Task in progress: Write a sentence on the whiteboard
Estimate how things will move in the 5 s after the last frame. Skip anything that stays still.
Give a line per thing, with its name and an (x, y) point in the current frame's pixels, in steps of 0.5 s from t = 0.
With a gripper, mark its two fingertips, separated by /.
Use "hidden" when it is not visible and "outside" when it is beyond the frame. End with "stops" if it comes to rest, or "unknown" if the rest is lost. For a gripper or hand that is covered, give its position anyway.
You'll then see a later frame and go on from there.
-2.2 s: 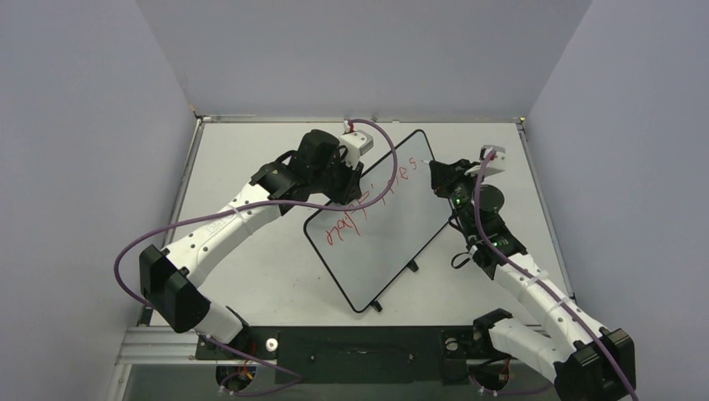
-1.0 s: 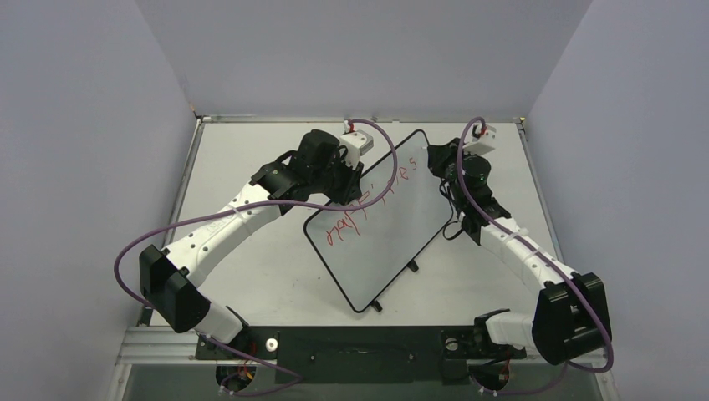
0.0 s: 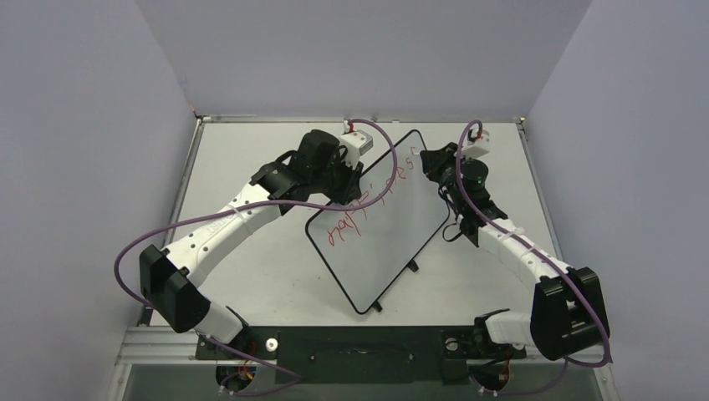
red marker pen: (433, 153) (436, 156) (440, 158) (445, 160) (445, 177) (424, 207) (404, 228) (384, 249) (368, 264) (363, 267) (363, 273)
robot's right gripper: (422, 152)/(425, 153) (427, 154)/(429, 155) (428, 157)/(431, 158) (431, 157)/(434, 158) (440, 173)/(442, 174) (414, 208)/(417, 207) (386, 237)/(388, 235) (366, 256)/(368, 253) (357, 264)/(359, 261) (351, 267)/(353, 265) (353, 274)/(355, 272)

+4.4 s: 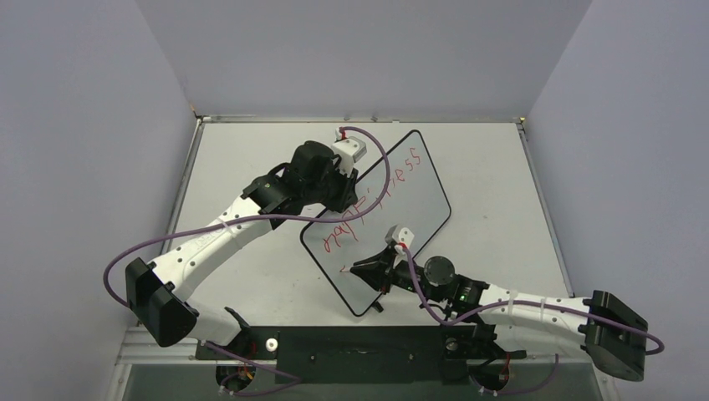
red marker pen: (363, 266) (363, 272) (364, 280) (367, 290) (363, 292) (358, 279) (361, 269) (368, 264) (367, 267) (364, 271) (368, 280)
robot's right gripper: (351, 267)/(353, 264) (353, 273)/(354, 270) (354, 284)/(355, 282) (359, 291)/(361, 288) (349, 293)/(351, 291) (348, 281)/(350, 278) (346, 274)/(348, 271) (360, 264)/(362, 262) (356, 269)/(359, 267) (353, 271)/(356, 269) (358, 282)/(361, 280)

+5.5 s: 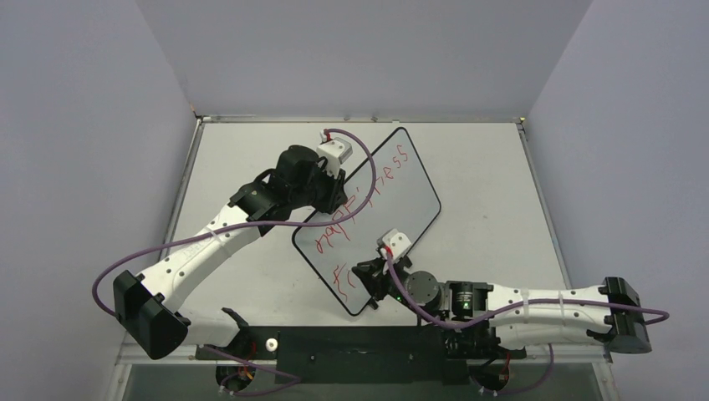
red marker pen: (363, 266) (361, 260) (358, 255) (363, 254) (368, 254) (369, 256) (370, 259) (371, 260) (370, 255) (370, 250) (367, 250)
robot's right gripper: (353, 267)/(356, 265) (347, 255)/(350, 253) (348, 255)/(351, 253) (361, 253)/(364, 251) (358, 255)/(361, 253) (357, 255)/(360, 253) (362, 267)/(365, 265) (363, 267)/(366, 265) (359, 258)/(362, 256) stops

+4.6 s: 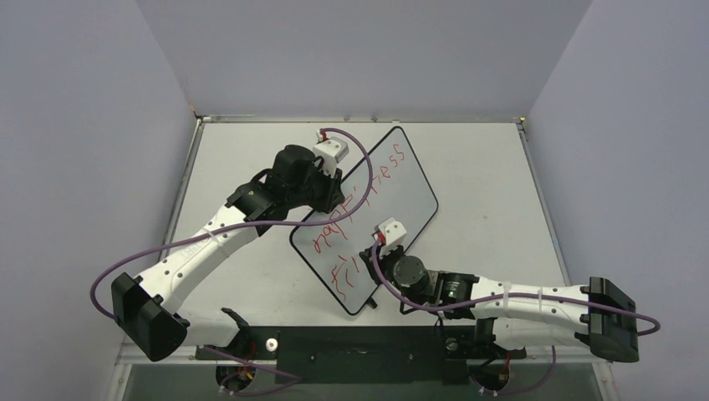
red marker pen: (370, 249) (366, 250) (366, 248) (369, 248) (377, 245) (391, 235) (406, 225) (413, 221) (402, 231) (392, 231) (382, 230)
robot's right gripper: (361, 252)/(364, 250) (356, 255)/(359, 253) (357, 252)/(360, 250) (359, 248)/(362, 246) (366, 255)/(369, 254) (373, 251)/(376, 249) (382, 235)/(385, 233) (406, 216)/(409, 215) (391, 234)/(393, 233) (375, 247)/(377, 246) (371, 234)/(373, 232)

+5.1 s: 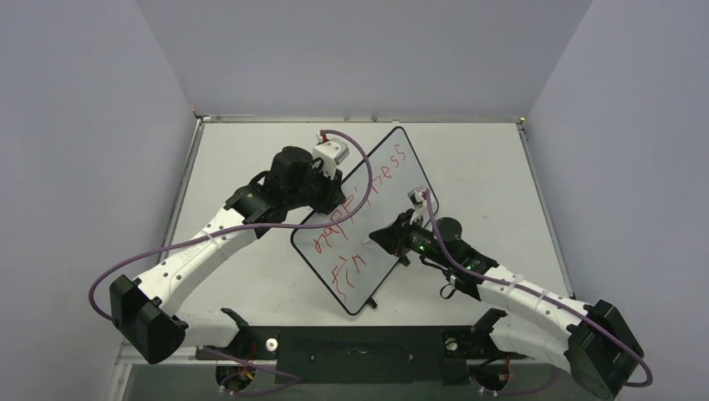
red marker pen: (381, 230) (379, 230) (381, 239) (381, 235) (375, 221) (375, 222) (385, 235) (394, 238) (393, 224) (384, 222) (383, 217)
robot's right gripper: (370, 234)/(373, 233) (368, 234)/(370, 233) (370, 245)/(372, 244) (372, 241)/(374, 240) (363, 222)/(366, 220) (365, 226)/(367, 224) (373, 242)/(375, 241) (386, 245)/(389, 244) (383, 231)/(386, 229) (374, 226)/(377, 225) (372, 218)/(375, 217)

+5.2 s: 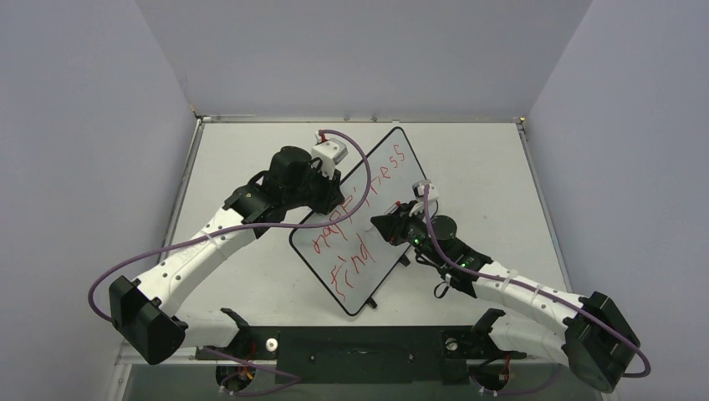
red marker pen: (383, 216) (382, 216) (384, 219) (387, 222) (390, 226) (382, 234) (388, 234) (399, 229) (408, 221) (406, 218) (399, 217)
robot's right gripper: (372, 218)/(375, 218) (371, 219)/(373, 218) (372, 227)/(374, 226) (377, 228)/(380, 227) (380, 230)/(382, 230) (373, 241)/(375, 240) (375, 241)/(377, 240) (392, 232)/(395, 231) (399, 221)/(401, 220) (395, 220)/(397, 219) (389, 218)/(391, 217)

